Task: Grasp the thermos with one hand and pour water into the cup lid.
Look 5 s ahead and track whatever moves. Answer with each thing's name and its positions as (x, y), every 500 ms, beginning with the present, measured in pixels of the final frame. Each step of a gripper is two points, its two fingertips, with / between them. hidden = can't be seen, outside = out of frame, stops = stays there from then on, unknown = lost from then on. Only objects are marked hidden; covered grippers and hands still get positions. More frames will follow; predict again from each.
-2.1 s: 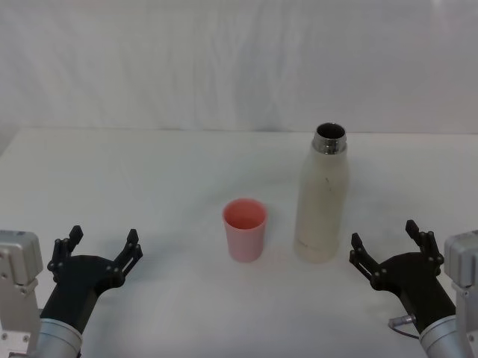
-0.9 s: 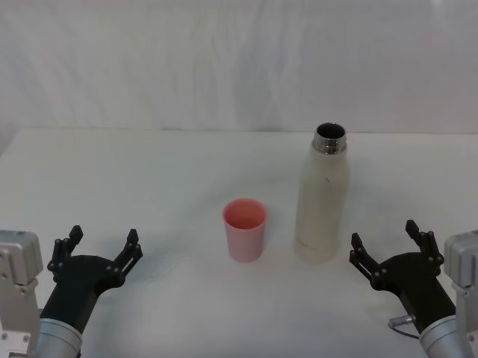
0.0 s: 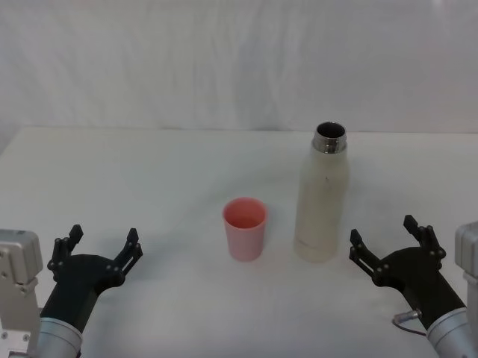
robot's right gripper: (356, 233)/(407, 221) (334, 229)/(382, 215) (324, 222)/(369, 209) (319, 221)/(364, 207) (316, 215)/(361, 202) (308, 212)/(352, 198) (304, 209)/(347, 195) (302, 207)/(346, 193) (302, 207)/(346, 193) (301, 205)/(345, 192) (301, 202)/(345, 189)

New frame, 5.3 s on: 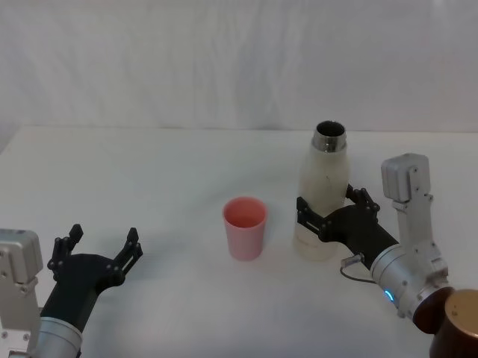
cream thermos bottle: (323, 194) (323, 194) (326, 192) (342, 176) (347, 169) (339, 172) (328, 179) (328, 183) (329, 187) (326, 189) (324, 190)
robot's right gripper: (302, 202)/(344, 190) (302, 202)/(343, 190) (304, 200)/(346, 187) (321, 188)/(365, 172) (332, 185)/(375, 160) (321, 198)/(358, 165) (313, 206)/(343, 168) (311, 209)/(336, 170) (316, 211)/(337, 171) (316, 212)/(333, 172) (316, 212)/(331, 172)

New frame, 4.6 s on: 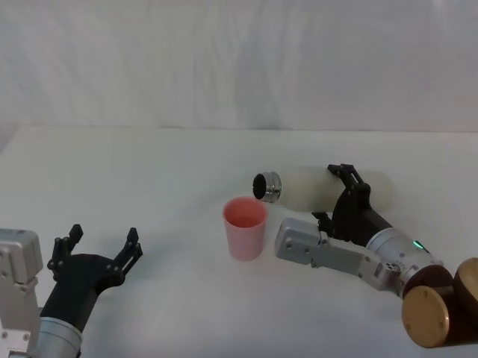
cream thermos bottle: (326, 189) (324, 190) (324, 190) (326, 188) (326, 186) (326, 184) (325, 181) (325, 179) (325, 178) stops
robot's right gripper: (316, 212)/(333, 172) (316, 212)/(330, 172) (316, 213)/(328, 172) (318, 211)/(328, 170) (319, 211)/(328, 170) (317, 209)/(325, 169) (318, 205)/(323, 165) (319, 204)/(324, 164) stops

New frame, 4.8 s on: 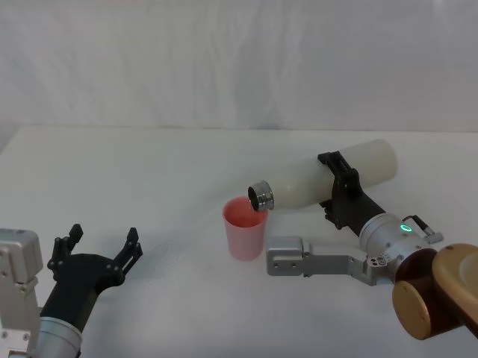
cream thermos bottle: (326, 175) (325, 175) (325, 174) (325, 174) (326, 173) (325, 173) (329, 174) (333, 174) (346, 166) (352, 161) (350, 166)
robot's right gripper: (320, 201)/(323, 161) (321, 200)/(323, 160) (320, 200)/(322, 160) (320, 200)/(321, 160) (320, 199)/(322, 159) (320, 199)/(321, 159) (320, 202)/(322, 162) (324, 200)/(335, 159) (332, 187)/(362, 149) (332, 182)/(374, 156) (329, 182)/(371, 164)

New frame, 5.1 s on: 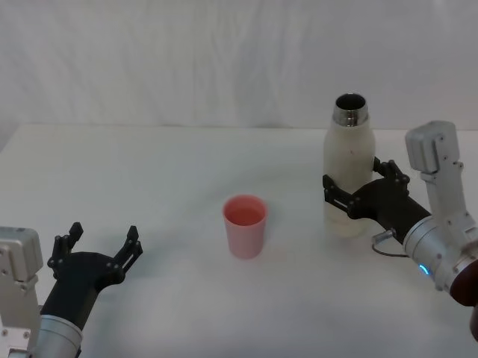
cream thermos bottle: (349, 168) (337, 177) (330, 180) (327, 183) (325, 186) (323, 188) stops
robot's right gripper: (328, 182)/(370, 166) (317, 185)/(358, 174) (309, 188)/(349, 175) (307, 191)/(347, 179) (306, 194)/(346, 181) (305, 195)/(344, 182) (301, 198)/(340, 184) (300, 199)/(340, 184) (300, 199)/(341, 183) (297, 198)/(338, 182) (304, 201)/(345, 185)

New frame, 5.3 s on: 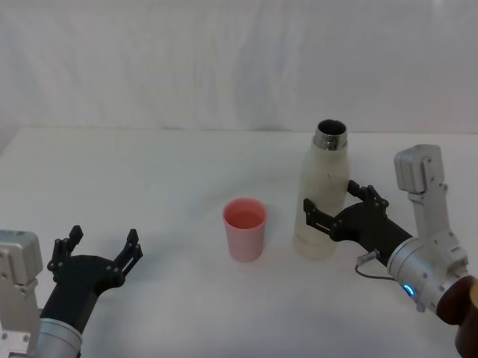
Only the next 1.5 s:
robot's right gripper: (308, 203)/(350, 188) (315, 206)/(357, 191) (326, 215)/(370, 200) (308, 236)/(351, 218)

